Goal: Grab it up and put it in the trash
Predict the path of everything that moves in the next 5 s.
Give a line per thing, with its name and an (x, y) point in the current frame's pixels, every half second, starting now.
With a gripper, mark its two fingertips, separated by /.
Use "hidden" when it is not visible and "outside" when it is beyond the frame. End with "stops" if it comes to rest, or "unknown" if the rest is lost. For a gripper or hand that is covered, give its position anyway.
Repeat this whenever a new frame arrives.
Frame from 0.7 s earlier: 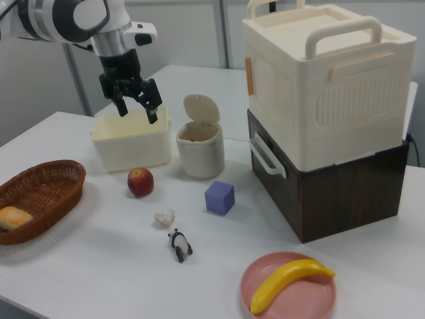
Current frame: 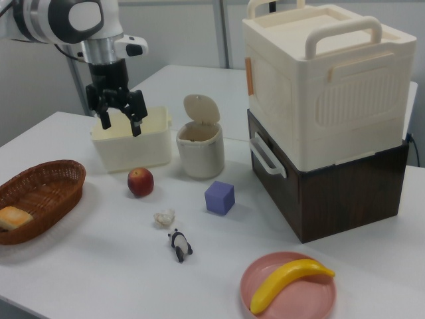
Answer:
crumpled white paper: (165, 217) (165, 217) (165, 217) (165, 217) (165, 217) (165, 217) (166, 217) (169, 207) (180, 166) (193, 137) (199, 130)
gripper: (137, 136)/(109, 130) (146, 143)/(119, 137) (158, 169)/(132, 161) (166, 194)/(141, 189) (174, 215)/(149, 209) (176, 219)/(150, 214) (173, 221)/(159, 219) (171, 213)/(167, 212) (183, 159)/(181, 159) (192, 134)/(190, 134) (203, 127)/(201, 125)

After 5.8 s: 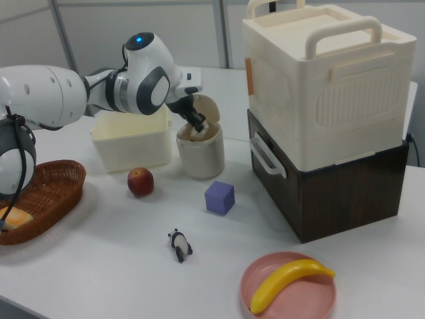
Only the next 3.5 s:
gripper: (201, 131)/(198, 130) (206, 132)/(187, 122) (200, 127)/(180, 119) (189, 127)/(167, 121) (168, 125)/(145, 119) (163, 124)/(138, 119) (157, 124)/(132, 120) (154, 126)/(128, 121)

